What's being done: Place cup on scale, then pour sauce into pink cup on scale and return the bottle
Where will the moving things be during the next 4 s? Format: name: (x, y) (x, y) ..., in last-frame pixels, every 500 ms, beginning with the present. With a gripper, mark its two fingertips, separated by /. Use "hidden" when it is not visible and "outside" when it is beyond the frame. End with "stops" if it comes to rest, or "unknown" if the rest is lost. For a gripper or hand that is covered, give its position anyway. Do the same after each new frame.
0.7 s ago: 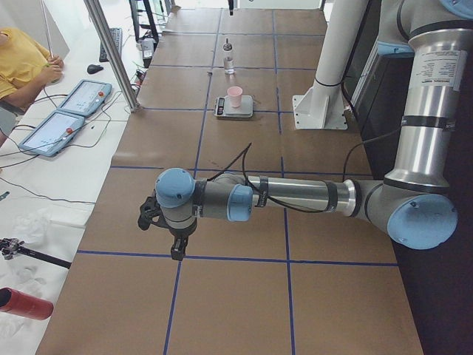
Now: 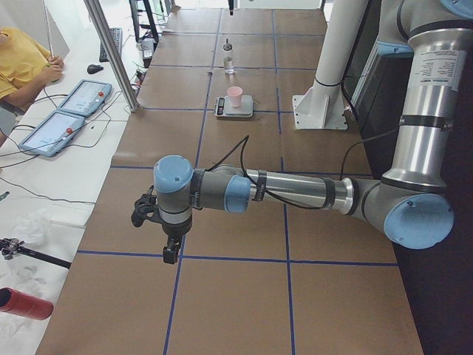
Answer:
robot's left gripper: (174, 259)/(184, 233) (171, 250)/(182, 224) (170, 247)/(181, 221) (170, 247)/(182, 222) (171, 246)/(182, 221) (171, 245)/(183, 220) (171, 245)/(183, 220) (173, 240)/(186, 217) (174, 238)/(186, 215)

